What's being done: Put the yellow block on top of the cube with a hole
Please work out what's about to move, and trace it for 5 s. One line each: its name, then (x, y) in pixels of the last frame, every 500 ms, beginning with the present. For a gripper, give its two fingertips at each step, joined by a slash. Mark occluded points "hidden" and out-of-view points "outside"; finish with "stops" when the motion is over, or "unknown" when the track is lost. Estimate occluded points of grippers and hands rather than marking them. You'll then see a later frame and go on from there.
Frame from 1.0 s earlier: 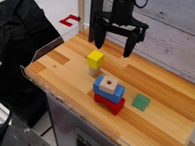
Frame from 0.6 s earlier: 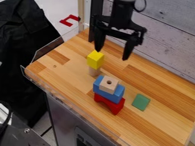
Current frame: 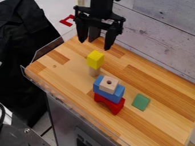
yellow cube block: (95, 60) (95, 60) (95, 60) (95, 60) (96, 60) (95, 56) (95, 35) (96, 23) (93, 45) (104, 61) (111, 71)
black robot gripper: (82, 43)/(107, 50) (78, 46)/(100, 55) (79, 50)/(100, 58) (81, 54)/(100, 62) (84, 59)/(99, 65) (86, 58)/(99, 63) (84, 38)/(100, 43) (84, 27)/(102, 32) (79, 48)/(98, 54) (90, 65)/(108, 72) (98, 75)/(115, 82)

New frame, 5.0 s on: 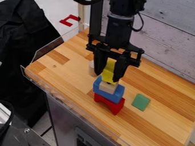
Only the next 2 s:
black robot gripper: (98, 75)/(115, 82) (97, 76)/(116, 84) (94, 62)/(123, 71) (91, 47)/(120, 54) (83, 46)/(109, 52)

